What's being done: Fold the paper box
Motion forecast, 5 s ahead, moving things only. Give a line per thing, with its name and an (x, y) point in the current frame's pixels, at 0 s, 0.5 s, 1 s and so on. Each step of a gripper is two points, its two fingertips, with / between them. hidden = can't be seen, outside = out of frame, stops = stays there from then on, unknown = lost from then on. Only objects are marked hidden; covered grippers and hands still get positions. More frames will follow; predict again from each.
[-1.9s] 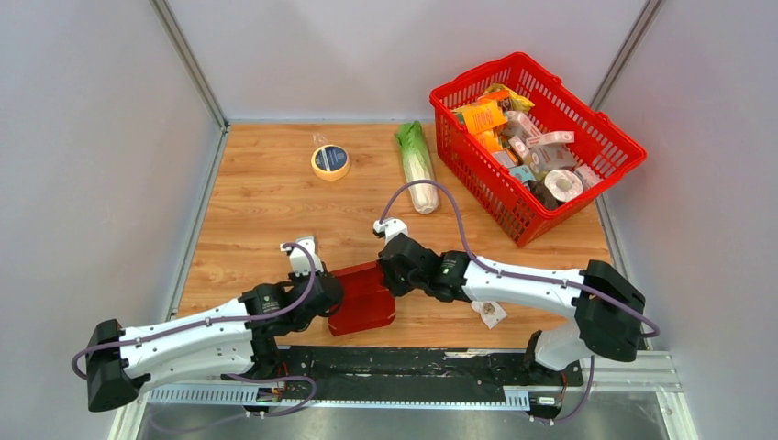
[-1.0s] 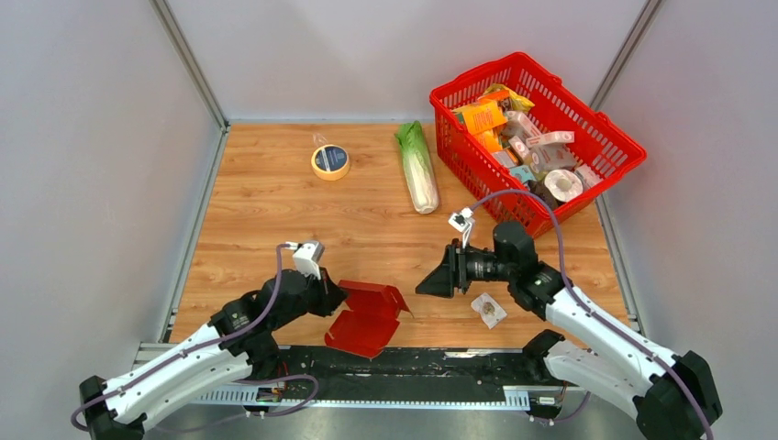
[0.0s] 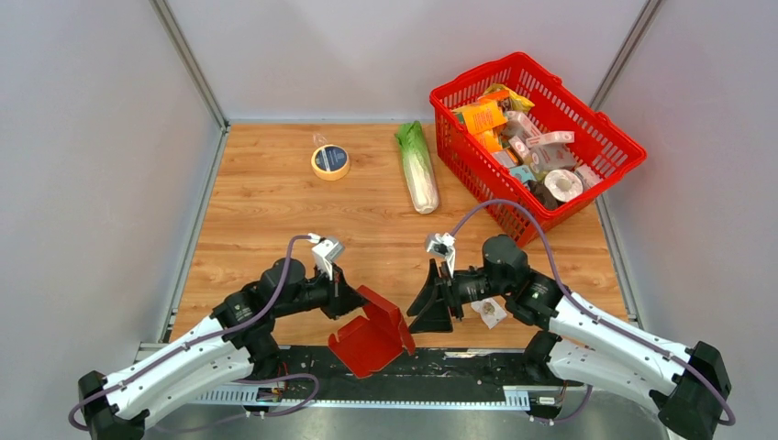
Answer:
red paper box: (371, 332) (370, 326) (365, 313) (360, 301) (363, 292) (365, 291) (366, 286) stops
robot's left gripper: (367, 299)/(367, 299) (365, 295)/(365, 295) (356, 291)/(356, 291) (343, 283)/(343, 283) (336, 278)/(336, 278) (338, 278)/(338, 278) (334, 273)/(334, 273) stops
robot's right gripper: (408, 330)/(406, 315) (399, 322)/(401, 309) (393, 303)/(398, 295) (383, 285)/(390, 280) (387, 280)/(396, 275) (389, 275)/(397, 269) (387, 261)/(388, 260) (385, 263)/(403, 254) (385, 270)/(394, 263) (383, 267)/(391, 261) (387, 255)/(387, 254)

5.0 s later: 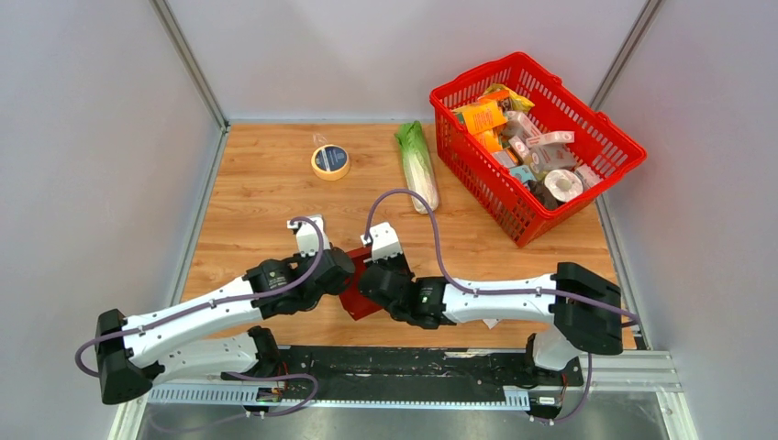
red paper box: (368, 282) (370, 279) (371, 279) (370, 279) (369, 278) (372, 279) (394, 266) (411, 279) (403, 291) stops
robot's left gripper: (335, 271)/(335, 271) (336, 268)/(336, 268) (337, 270)/(337, 270) (331, 269)/(331, 269) (330, 271)/(330, 271) (329, 278)/(338, 275) (338, 283)/(355, 282) (317, 278)/(335, 279) (332, 287)/(349, 290) (355, 269)/(370, 273) (369, 274)/(381, 276)
robot's right gripper: (387, 253)/(388, 253) (386, 246)/(390, 245) (403, 253)/(430, 241) (388, 287)/(408, 290) (381, 288)/(399, 296) (389, 287)/(391, 288) (417, 265)/(417, 265) (431, 263)/(431, 263) (407, 268)/(423, 246) (455, 286)/(476, 278) (427, 306)/(440, 304)

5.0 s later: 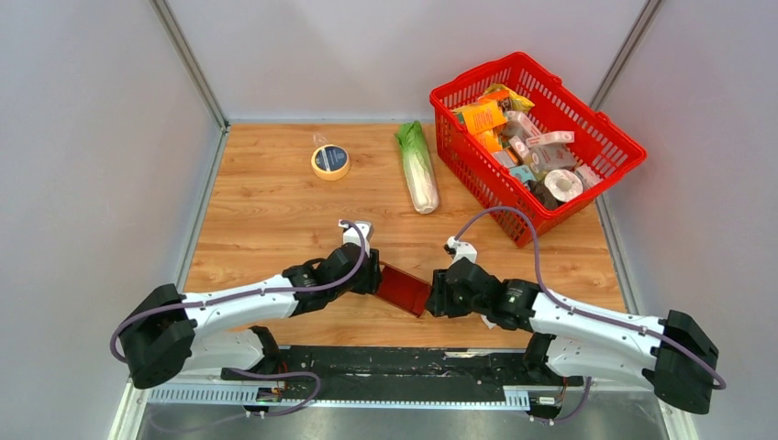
red paper box: (402, 289) (404, 285) (402, 282) (404, 282) (404, 281) (405, 277) (407, 274) (400, 272) (398, 274) (397, 280) (396, 282)
robot's left gripper: (369, 274)/(381, 276) (373, 279)/(382, 280) (359, 276)/(377, 278) (363, 262)/(378, 272) (369, 258)/(379, 266) (376, 262)/(376, 262) (377, 262)/(377, 262) (374, 263)/(374, 263) (373, 264)/(373, 264) (371, 265)/(371, 265) (361, 262)/(371, 267)
robot's right gripper: (426, 306)/(439, 304) (428, 301)/(441, 301) (425, 286)/(438, 286) (423, 283)/(437, 283) (425, 285)/(437, 284) (427, 281)/(437, 280) (432, 277)/(434, 276) (424, 273)/(424, 273) (422, 275)/(427, 273) (413, 274)/(431, 268) (467, 287)/(503, 296)

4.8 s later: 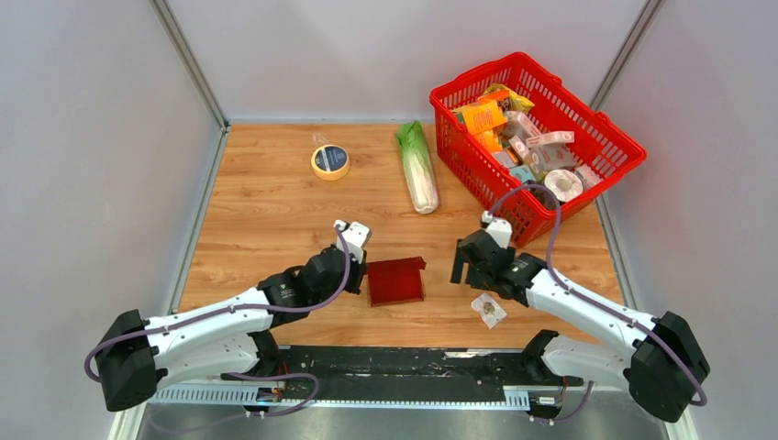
small white packet: (489, 310) (489, 310) (489, 310) (488, 309) (482, 304) (479, 302) (478, 304) (478, 305) (452, 294) hidden hidden
robot's left gripper: (366, 265)/(367, 266) (355, 256)/(370, 264) (349, 259)/(364, 267) (349, 261)/(364, 269) (349, 261)/(364, 269) (349, 262)/(364, 270) (350, 264)/(364, 271) (349, 263)/(363, 271) (336, 264)/(351, 267) (323, 271)/(337, 272) (323, 275)/(338, 276)
robot's right gripper: (455, 275)/(487, 279) (475, 297)/(509, 313) (472, 304)/(505, 323) (474, 304)/(504, 322) (480, 300)/(498, 311) (471, 286)/(496, 296) (462, 295)/(484, 301) (470, 297)/(474, 299) (430, 288)/(433, 287) (390, 273)/(394, 272) (384, 275)/(402, 269)

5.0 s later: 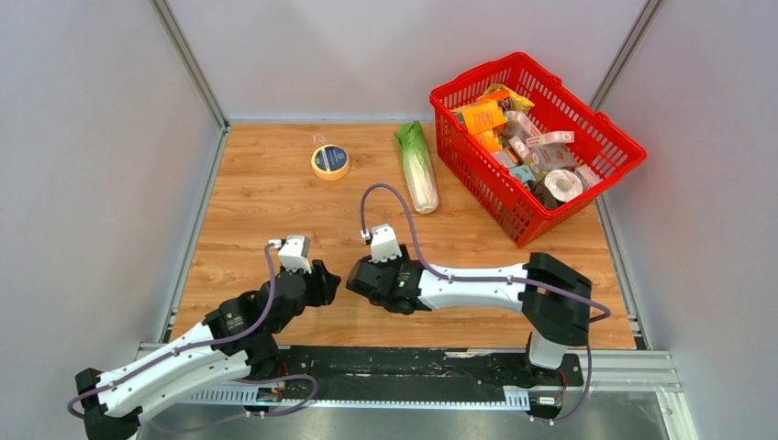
red paper box: hidden (395, 282) (395, 282) (396, 280) (396, 275) (391, 268) (387, 265) (385, 265) stops
small white packet: hidden (400, 283) (400, 283) (400, 282) (399, 277) (394, 270) (391, 267) stops
robot's left gripper: (324, 276)/(339, 277) (346, 267)/(363, 274) (359, 268)/(372, 276) (366, 266)/(372, 270) (371, 265)/(371, 265) (364, 250)/(364, 250) (360, 248)/(360, 248) (361, 254)/(361, 254) (360, 264)/(360, 264) (354, 266)/(354, 266) (352, 267)/(352, 267)
robot's right gripper: (385, 276)/(404, 270) (427, 283)/(450, 271) (416, 274)/(434, 262) (416, 263)/(424, 258) (419, 261)/(419, 261) (415, 254)/(415, 254) (410, 249)/(410, 249) (409, 253)/(410, 253) (409, 265)/(412, 264) (419, 276)/(447, 275) (386, 254)/(403, 267)

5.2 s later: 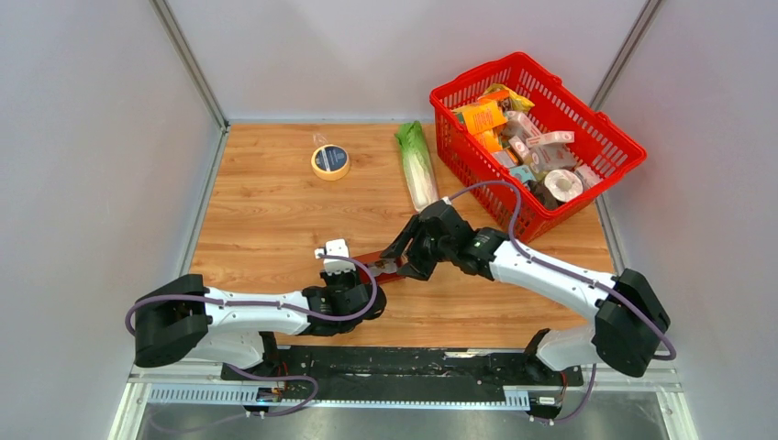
robot's left gripper: (351, 267)/(351, 267) (351, 267)/(351, 267) (343, 277)/(353, 276) (352, 270)/(364, 272) (363, 265)/(368, 265) (364, 270)/(367, 270) (363, 271)/(366, 271) (362, 273)/(365, 273) (349, 272)/(362, 272) (335, 274)/(352, 270) (351, 268)/(366, 262)
robot's right gripper: (382, 255)/(398, 269) (380, 262)/(386, 267) (381, 263)/(384, 266) (383, 270)/(387, 273) (383, 270)/(389, 273) (380, 252)/(388, 253) (381, 262)/(385, 262) (387, 251)/(397, 249) (389, 250)/(393, 249) (395, 247)/(398, 247) (399, 243)/(402, 243)

